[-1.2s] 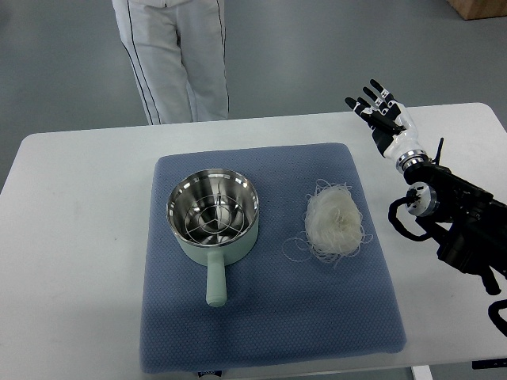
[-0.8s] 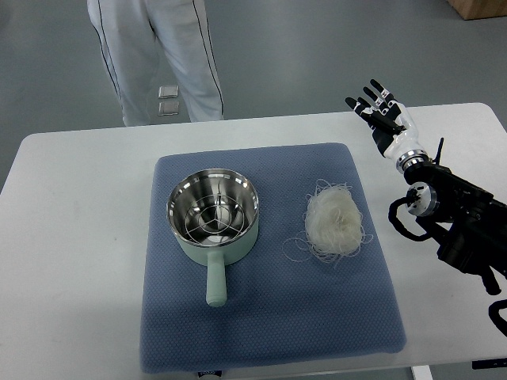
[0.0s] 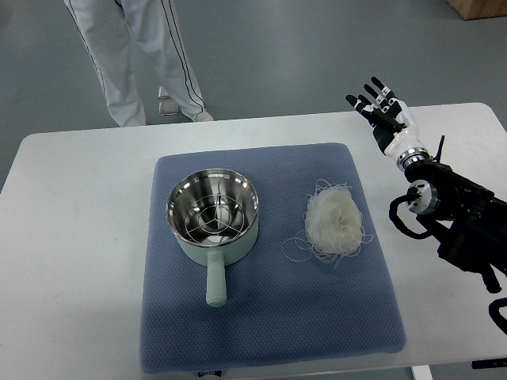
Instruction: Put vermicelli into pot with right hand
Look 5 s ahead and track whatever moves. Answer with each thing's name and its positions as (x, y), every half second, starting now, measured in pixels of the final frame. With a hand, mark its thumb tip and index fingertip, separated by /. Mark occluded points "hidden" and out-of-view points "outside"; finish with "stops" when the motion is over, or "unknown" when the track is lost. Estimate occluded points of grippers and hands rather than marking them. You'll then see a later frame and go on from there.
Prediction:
white vermicelli bundle: (334, 222) (334, 222) (334, 222) (334, 222) (334, 222) (334, 222) (333, 219) (332, 205) (331, 192) (324, 171) (281, 136)
white and black robot hand: (364, 113)/(348, 97) (368, 100)/(352, 85) (352, 113)/(348, 56) (363, 165)/(318, 113) (358, 204)/(302, 169) (353, 225)/(299, 190) (349, 238)/(298, 204) (345, 216)/(306, 187) (341, 195)/(313, 170) (331, 167)/(312, 147) (287, 130)/(264, 109)

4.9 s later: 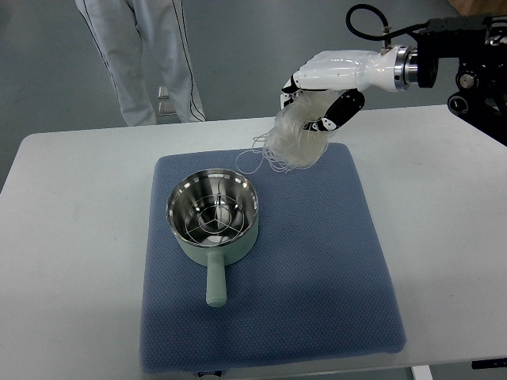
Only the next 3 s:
white vermicelli bundle: (299, 132) (233, 159) (210, 199) (209, 206) (208, 211) stops
white and black robot hand: (305, 127)/(284, 105) (239, 153)/(214, 132) (215, 193)/(193, 173) (222, 198)/(180, 168) (229, 191)/(174, 146) (247, 132)/(214, 66) (294, 82)/(303, 21)

